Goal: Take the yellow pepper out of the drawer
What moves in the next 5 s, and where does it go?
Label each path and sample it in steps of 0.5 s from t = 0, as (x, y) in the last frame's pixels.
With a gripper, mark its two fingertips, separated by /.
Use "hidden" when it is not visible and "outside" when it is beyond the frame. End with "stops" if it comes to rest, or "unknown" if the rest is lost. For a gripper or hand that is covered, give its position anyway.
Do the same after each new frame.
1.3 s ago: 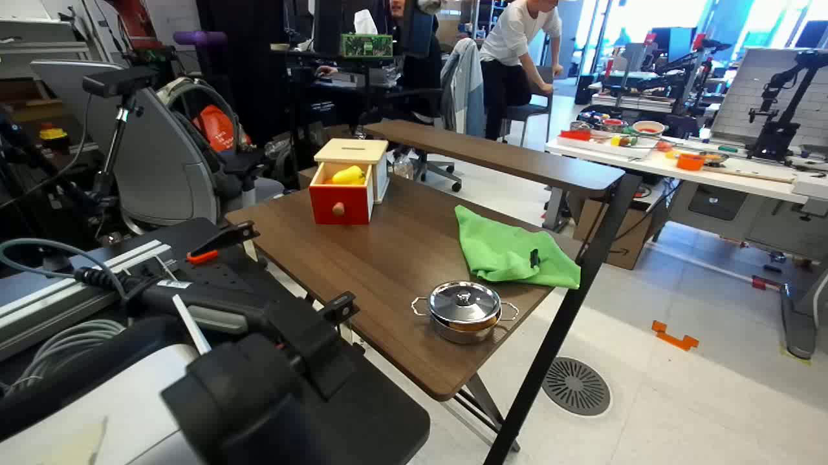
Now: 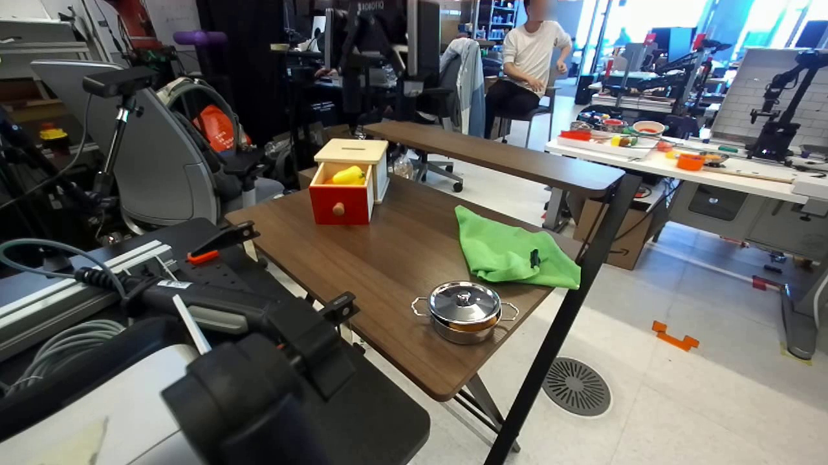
yellow pepper: (347, 178) (347, 178) (347, 178) (347, 178) (347, 178) (347, 178) (358, 182) (364, 183) (365, 182) (370, 177) (401, 176)
gripper: (406, 120)/(356, 112) (368, 157)/(338, 147) (360, 166)/(332, 155) (363, 170)/(335, 158) (363, 175)/(335, 162) (363, 181)/(339, 170) (373, 177)/(363, 172) (379, 179)/(369, 174) (379, 178)/(369, 173) (379, 167)/(369, 161) (416, 168)/(406, 162)

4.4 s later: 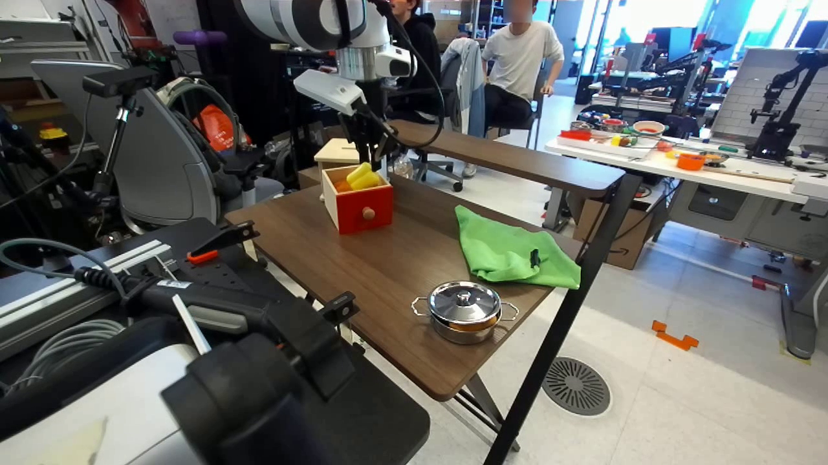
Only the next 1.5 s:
yellow pepper: (364, 177) (395, 176) (407, 213) (385, 249)
gripper: (376, 169)/(366, 164) (407, 164)/(396, 158) (428, 206)/(417, 198) (403, 250)/(394, 240)

